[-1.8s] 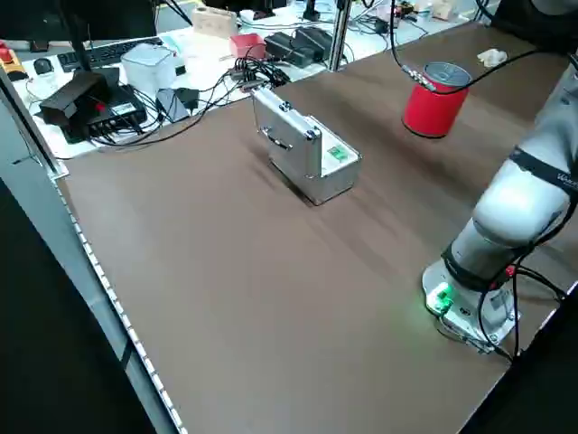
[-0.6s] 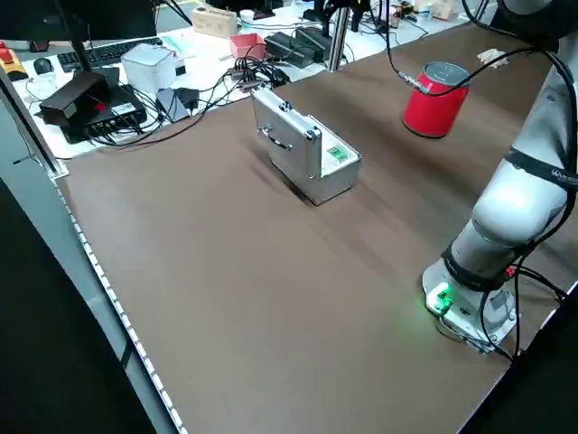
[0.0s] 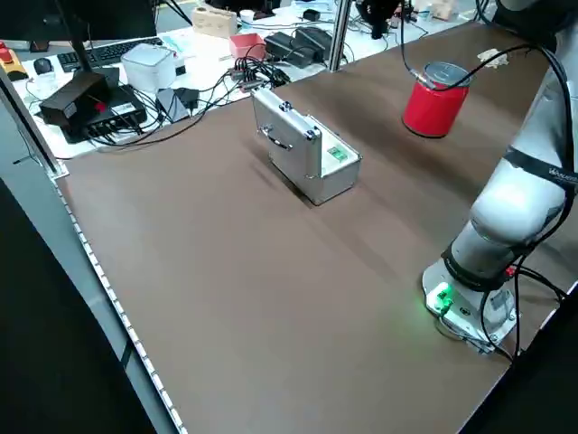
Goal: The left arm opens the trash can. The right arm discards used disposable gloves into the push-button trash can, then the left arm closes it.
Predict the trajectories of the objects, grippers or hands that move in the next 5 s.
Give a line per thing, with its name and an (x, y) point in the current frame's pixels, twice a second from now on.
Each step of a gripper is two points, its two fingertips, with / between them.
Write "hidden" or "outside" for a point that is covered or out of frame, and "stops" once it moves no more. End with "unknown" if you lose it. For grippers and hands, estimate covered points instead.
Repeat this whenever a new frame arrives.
left gripper: (375, 38)/(380, 36) (401, 41)/(405, 39) (426, 44)/(431, 42) (447, 48)/(451, 46) (449, 57)/(453, 55) (451, 64)/(455, 63) (451, 67)/(455, 65) (451, 68)/(454, 67) (451, 68)/(454, 66) (446, 58)/(452, 55) (435, 39)/(447, 34)
right gripper: outside outside outside (473, 43)/(502, 41) (475, 52)/(504, 50) (477, 60)/(506, 57) (480, 63)/(505, 60) (488, 62)/(500, 59) (490, 56)/(499, 53) (491, 45)/(499, 42) (491, 31)/(499, 28)

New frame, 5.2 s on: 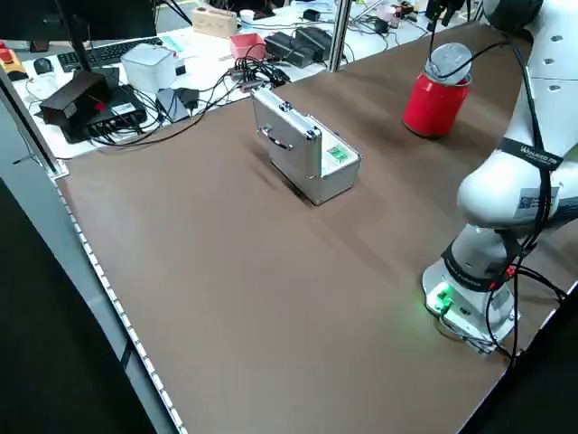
crumpled white disposable gloves: hidden hidden (469, 31) (460, 37) (458, 39) (458, 40) (456, 41) hidden hidden hidden hidden
left gripper: (431, 32)/(445, 25) (390, 25)/(409, 19) (352, 26)/(375, 19) (319, 35)/(345, 26) (311, 40)/(337, 31) (309, 37)/(335, 27) (308, 29)/(335, 17) (308, 25)/(335, 13) stops
right gripper: (491, 25)/(499, 23) (478, 26)/(486, 24) (467, 29)/(475, 27) (457, 35)/(465, 32) (455, 37)/(463, 34) (454, 38)/(463, 35) (453, 39)/(461, 37) (452, 43)/(460, 41) (451, 50)/(459, 47) (449, 56)/(457, 54) (448, 60)/(456, 59)

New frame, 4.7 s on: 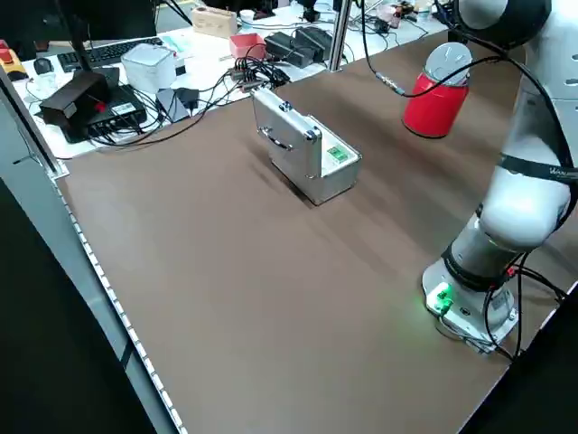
left gripper: (311, 22)/(338, 12) (312, 22)/(339, 12) (312, 22)/(339, 12) (315, 23)/(342, 13) (318, 24)/(345, 14) (320, 25)/(347, 15) (321, 25)/(348, 15) (341, 23)/(362, 16) (374, 20)/(384, 16) (401, 24)/(406, 22) (424, 33)/(428, 31)
right gripper: (449, 58)/(457, 56) (448, 62)/(456, 60) (447, 66)/(455, 64) (446, 67)/(456, 65) (446, 67)/(456, 65) (445, 67)/(458, 65) (445, 62)/(460, 60) (446, 52)/(462, 52) (447, 40)/(463, 43) outside outside

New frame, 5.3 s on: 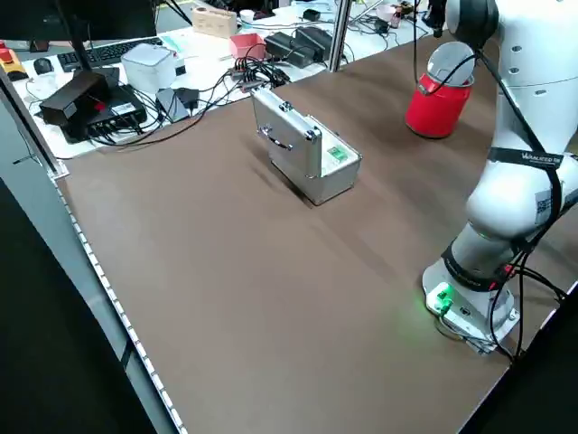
left gripper: (436, 37)/(440, 36) (443, 42)/(447, 41) (449, 48)/(453, 47) (452, 54)/(456, 53) (454, 60)/(458, 58) (455, 64)/(459, 62) (455, 66)/(458, 65) (454, 69)/(458, 67) (454, 69)/(457, 67) (454, 68)/(457, 66) (456, 59)/(459, 58)

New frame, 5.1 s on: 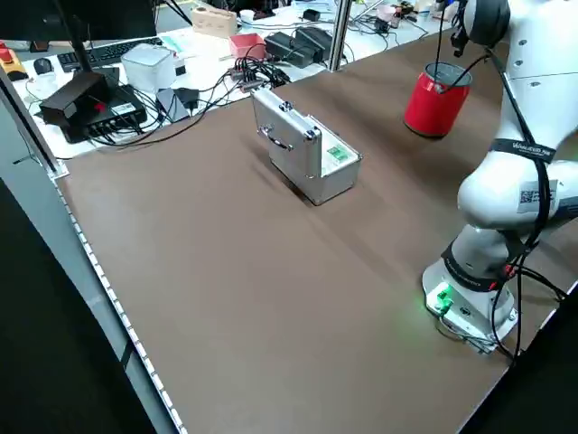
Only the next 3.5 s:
left gripper: (456, 57)/(460, 55) (433, 44)/(443, 38) (402, 32)/(417, 24) (360, 23)/(379, 15) (318, 14)/(341, 6) (318, 12)/(342, 5) stops

